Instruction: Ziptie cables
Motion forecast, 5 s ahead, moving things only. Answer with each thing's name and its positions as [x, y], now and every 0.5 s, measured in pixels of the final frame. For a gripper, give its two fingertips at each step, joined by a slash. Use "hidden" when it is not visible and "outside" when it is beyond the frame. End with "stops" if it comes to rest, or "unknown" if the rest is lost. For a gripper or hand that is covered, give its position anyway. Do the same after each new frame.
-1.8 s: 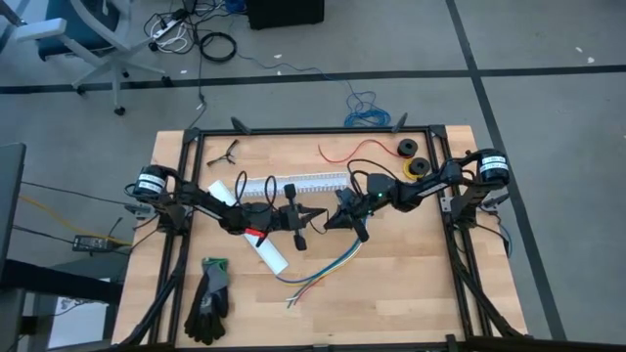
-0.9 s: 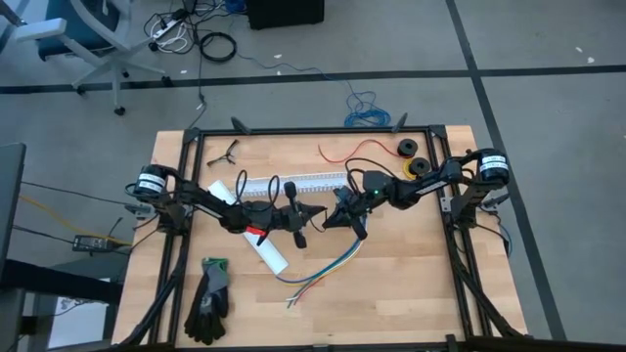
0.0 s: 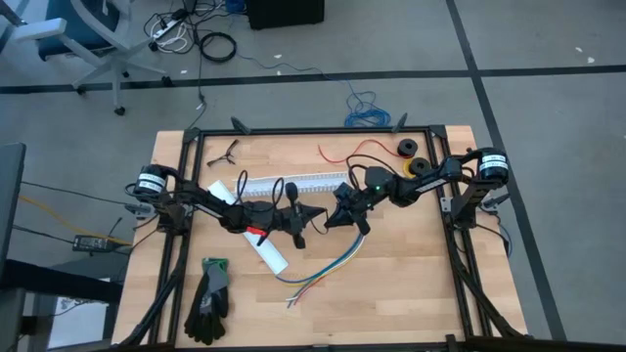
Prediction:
robot's right gripper: [325, 225]/[325, 225] [323, 212]/[323, 212] [324, 214]/[324, 214] [326, 216]/[326, 215] [329, 217]/[326, 212] [323, 215]/[319, 210] [318, 214]/[317, 213] [315, 209]/[315, 209] [318, 206]/[318, 206] [321, 216]/[318, 211] [315, 211]/[315, 211]

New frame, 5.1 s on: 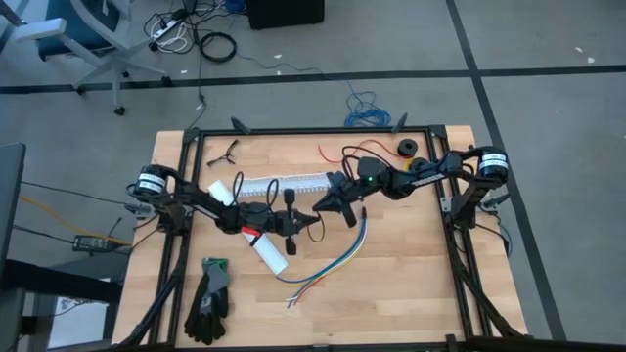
black zip tie: [316, 226] [315, 222] [307, 213] [297, 206] [292, 202] [293, 206] [293, 210] [293, 216] [295, 219] [297, 216] [299, 210]
multicolored cable bundle: [331, 265] [331, 265] [331, 265] [331, 265] [331, 265] [331, 265] [331, 265] [331, 265] [333, 265] [354, 253] [388, 229]
robot's left gripper: [319, 221]/[319, 221] [319, 224]/[319, 224] [311, 219]/[311, 219] [300, 209]/[300, 209] [296, 206]/[296, 207] [297, 210]/[297, 210] [297, 217]/[297, 217] [296, 222]/[296, 223] [296, 224]/[296, 225] [300, 221]/[300, 222] [302, 214]/[302, 214]
robot's right gripper: [313, 206]/[313, 206] [313, 192]/[313, 192] [321, 191]/[319, 188] [335, 180]/[335, 178] [366, 186]/[368, 183] [383, 210]/[385, 208] [374, 222]/[375, 221] [361, 223]/[366, 221] [358, 226]/[366, 223] [393, 221]/[393, 221] [391, 172]/[391, 172]

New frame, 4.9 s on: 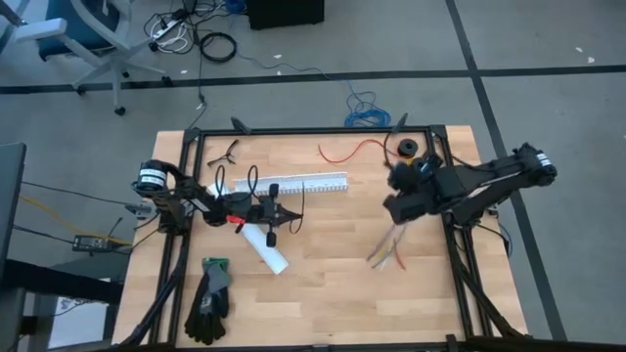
multicolored cable bundle: [392, 229] [373, 231] [360, 231] [351, 233] stops
robot's left gripper: [301, 216]/[301, 216] [306, 204]/[306, 205] [308, 208]/[308, 208] [310, 205]/[310, 206] [310, 202]/[310, 209] [301, 197]/[302, 203] [295, 194]/[296, 200] [287, 202]/[287, 207] [295, 204]/[295, 211] stops
robot's right gripper: [399, 173]/[399, 173] [347, 213]/[347, 213] [312, 219]/[312, 219] [305, 219]/[305, 219] [304, 219]/[304, 219] [306, 218]/[306, 218] [303, 219]/[303, 219] [305, 214]/[305, 214] stops

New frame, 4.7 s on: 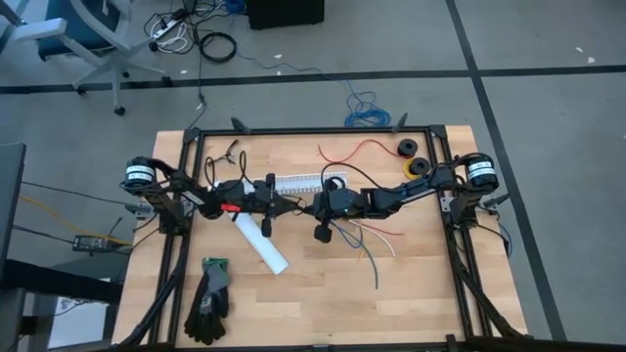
black zip tie: [295, 204] [294, 214] [293, 223] [292, 231] [293, 232] [296, 231] [296, 235] stops
multicolored cable bundle: [351, 230] [349, 234] [346, 237] stops
robot's left gripper: [298, 205]/[298, 207] [294, 213]/[294, 215] [288, 227]/[287, 228] [286, 238]/[285, 238] [285, 237]/[285, 237] stops
robot's right gripper: [303, 210]/[303, 210] [305, 215]/[305, 212] [303, 216]/[306, 209] [298, 225]/[301, 220] [294, 230]/[296, 227] [300, 227]/[303, 223] [299, 235]/[301, 232] stops

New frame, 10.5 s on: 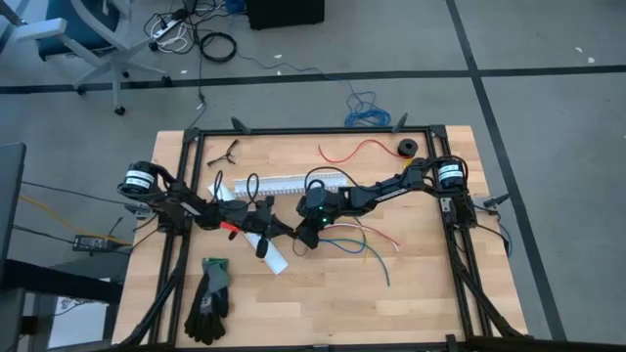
robot's left gripper: [293, 230]/[293, 231] [290, 231]/[290, 236] [292, 233]/[292, 238] [292, 229]/[293, 234] [290, 226]/[291, 230] [289, 221]/[290, 223] [276, 214]/[277, 216] [291, 225]/[293, 226] [296, 232]/[296, 234] [287, 224]/[287, 226] [293, 222]/[293, 224]
robot's right gripper: [294, 233]/[295, 230] [292, 234]/[293, 230] [305, 234]/[306, 230] [322, 219]/[323, 215] [321, 224]/[322, 220] [321, 222]/[323, 218] [320, 219]/[322, 215] [321, 230]/[322, 226] [324, 240]/[324, 236] stops

